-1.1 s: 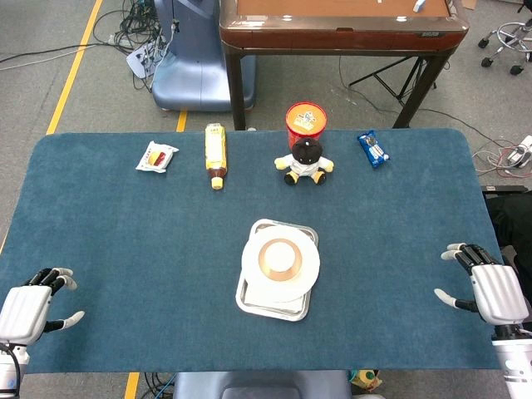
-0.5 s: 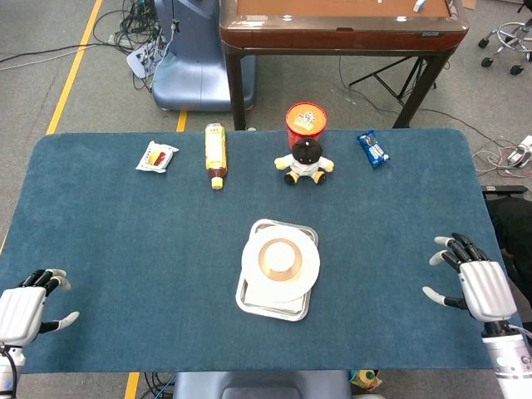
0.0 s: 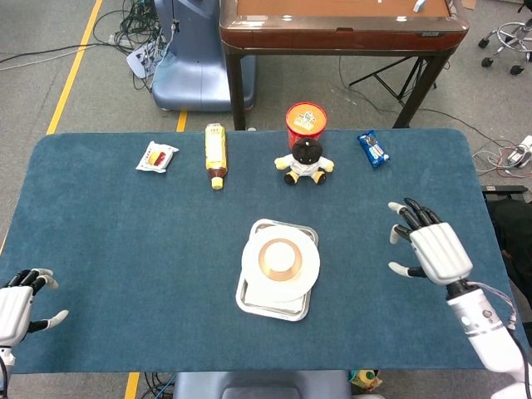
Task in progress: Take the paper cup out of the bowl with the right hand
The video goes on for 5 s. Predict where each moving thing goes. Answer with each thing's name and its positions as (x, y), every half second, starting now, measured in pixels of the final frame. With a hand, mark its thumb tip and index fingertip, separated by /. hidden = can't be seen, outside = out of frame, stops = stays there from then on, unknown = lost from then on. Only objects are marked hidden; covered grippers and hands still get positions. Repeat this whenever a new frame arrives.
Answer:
white paper cup: (280, 258) (280, 258) (280, 258) (280, 258) (280, 258) (280, 258) (279, 258) (286, 259) (287, 257) (293, 250) (316, 246)
left robot hand: (68, 312)/(56, 288) (63, 311)/(52, 287) (62, 312)/(51, 288) (61, 311)/(49, 288) (59, 311)/(47, 286) stops
right robot hand: (389, 264)/(393, 243) (336, 255)/(336, 239) (313, 261)/(310, 247) (302, 265)/(295, 254) (297, 269)/(288, 255) (292, 272)/(282, 258) (288, 273)/(278, 259) (286, 273)/(278, 261) (287, 272)/(278, 259) (291, 266)/(283, 253) (311, 259)/(305, 245)

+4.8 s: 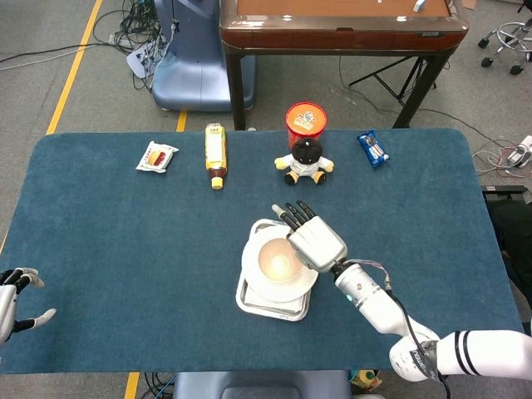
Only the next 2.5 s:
white paper cup: (304, 245) (334, 246) (346, 254) (343, 258) (342, 254) (342, 254)
right robot hand: (301, 260)/(293, 246) (327, 257)/(323, 244) (339, 265)/(337, 251) (337, 272)/(336, 257) (341, 273)/(340, 258) (361, 266)/(363, 248)

